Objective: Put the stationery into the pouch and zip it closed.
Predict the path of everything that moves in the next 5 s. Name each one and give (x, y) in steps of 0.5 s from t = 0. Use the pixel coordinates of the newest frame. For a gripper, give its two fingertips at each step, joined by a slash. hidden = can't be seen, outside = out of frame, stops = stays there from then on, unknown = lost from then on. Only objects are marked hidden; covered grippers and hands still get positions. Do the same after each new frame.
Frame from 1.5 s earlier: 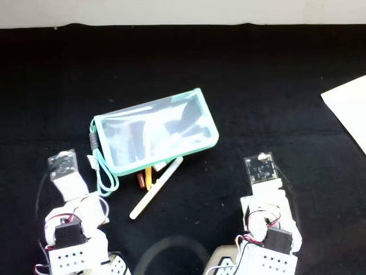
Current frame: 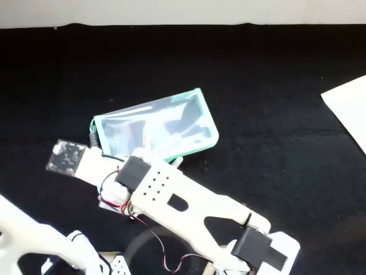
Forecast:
clear pouch with mint trim: (156, 132) (156, 132) (154, 130) (151, 133) (148, 134) (147, 134) (147, 132) (147, 131) (148, 129) (148, 130) (149, 133)
right gripper: (110, 192)/(118, 176) (100, 189)/(113, 171) (100, 185)/(109, 173) (94, 181)/(101, 173) (88, 181)/(96, 171) (86, 182)/(97, 170) (86, 185)/(102, 169) (90, 183)/(106, 167) (100, 174)/(108, 166) (99, 163)/(103, 158) (95, 139)/(99, 134)

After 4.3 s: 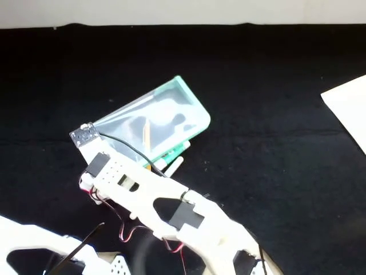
clear pouch with mint trim: (148, 129) (148, 131) (157, 138) (175, 138) (193, 127) (188, 125) (203, 114) (204, 116) (205, 115) (205, 114) (204, 111)
left gripper: outside outside outside (26, 144)/(44, 139) (88, 116)/(121, 115) (109, 121)/(149, 123) (106, 114)/(148, 113) (118, 114)/(161, 116) (127, 106)/(169, 107) (135, 98)/(176, 99) (143, 92)/(178, 93)
right gripper: (101, 172)/(106, 168) (95, 149)/(99, 144) (114, 119)/(119, 115) (149, 86)/(153, 83) (181, 58)/(186, 55) (177, 60)/(182, 56) (206, 39)/(211, 36) (207, 38)/(212, 35) (211, 38)/(216, 35) (214, 38)/(220, 35) (217, 39)/(222, 36)

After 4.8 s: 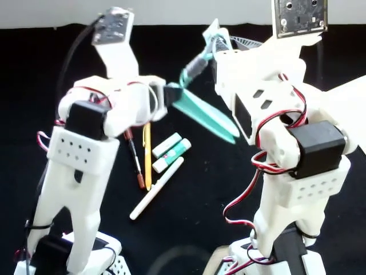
clear pouch with mint trim: (206, 113) (202, 108) (198, 104) (188, 103) (158, 119) (167, 156) (153, 139) (145, 146) (117, 146) (78, 170) (86, 159)
left gripper: (141, 93)/(181, 93) (146, 91)/(175, 92) (152, 88)/(168, 90) (152, 88)/(160, 89) (126, 93)/(144, 90) (106, 105)/(134, 97) (84, 100)/(100, 94) (31, 91)/(48, 84) (5, 82)/(29, 74) outside (0, 83)/(14, 68)
right gripper: (217, 38)/(222, 36) (218, 39)/(223, 36) (219, 40)/(224, 37) (224, 39)/(229, 35) (243, 26)/(248, 23) (243, 26)/(248, 23) (198, 43)/(203, 40) (130, 50)/(135, 45) (48, 99)/(52, 93) (9, 98)/(13, 91) (38, 83)/(43, 77)

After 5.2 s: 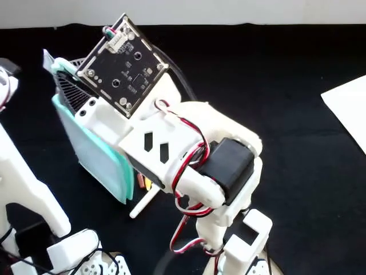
clear pouch with mint trim: (95, 151) (100, 149) (98, 150) (96, 151) (93, 153) (90, 155) (86, 162) (79, 168) (77, 160) (85, 153) (85, 156)
left gripper: (0, 83)/(14, 68) (27, 66)/(65, 52) (30, 74)/(60, 62) (33, 82)/(55, 72) (34, 90)/(52, 82) (34, 98)/(51, 92) (35, 106)/(50, 102) (26, 111)/(39, 106) (13, 107)/(33, 100) (25, 98)/(53, 88) (27, 111)/(54, 105)
right gripper: (56, 72)/(61, 66) (50, 77)/(55, 70) (49, 79)/(54, 73) (48, 81)/(52, 75) (47, 83)/(52, 76) (47, 84)/(51, 78) (47, 86)/(52, 80) (59, 81)/(64, 76) (77, 75)/(82, 70) (78, 79)/(82, 73) (78, 81)/(82, 75)

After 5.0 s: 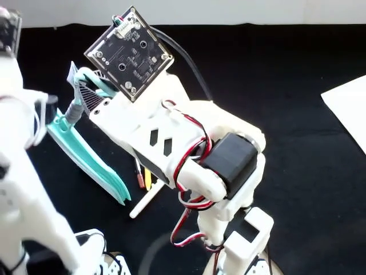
clear pouch with mint trim: (85, 156) (83, 160) (73, 173) (116, 145) (144, 128) (115, 161) (107, 165) (102, 163) (92, 152) (89, 143) (80, 135)
left gripper: (27, 111)/(54, 105) (31, 121)/(47, 117) (30, 123)/(42, 120) (19, 114)/(36, 108) (23, 120)/(43, 113) (26, 125)/(45, 118) (24, 141)/(50, 130) (31, 142)/(63, 134) (39, 138)/(73, 136) (50, 143)/(70, 143) (54, 146)/(64, 147)
right gripper: (78, 81)/(82, 75) (80, 84)/(85, 78) (79, 86)/(83, 80) (101, 38)/(106, 33) (93, 31)/(99, 25) (82, 15)/(89, 8) (65, 29)/(72, 22) (62, 52)/(68, 46) (83, 66)/(88, 60) (114, 59)/(119, 54) (154, 44)/(160, 39)

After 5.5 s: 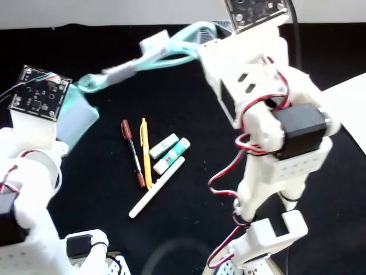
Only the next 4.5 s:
clear pouch with mint trim: (64, 121) (83, 133) (101, 145) (111, 155) (109, 173) (102, 174) (125, 125) (217, 112) (192, 140) (202, 109)
left gripper: (50, 146)/(58, 147) (46, 141)/(66, 142) (42, 136)/(75, 136) (27, 135)/(67, 130) (5, 141)/(37, 129) (5, 149)/(26, 138) (14, 153)/(34, 144) (30, 142)/(61, 130) (43, 151)/(83, 140) (72, 131)/(112, 125)
right gripper: (200, 30)/(206, 26) (174, 29)/(180, 25) (149, 28)/(155, 23) (111, 40)/(116, 34) (49, 66)/(53, 57) (31, 46)/(36, 39) (125, 0)/(132, 0) outside (243, 9)/(250, 5) (238, 34)/(245, 31)

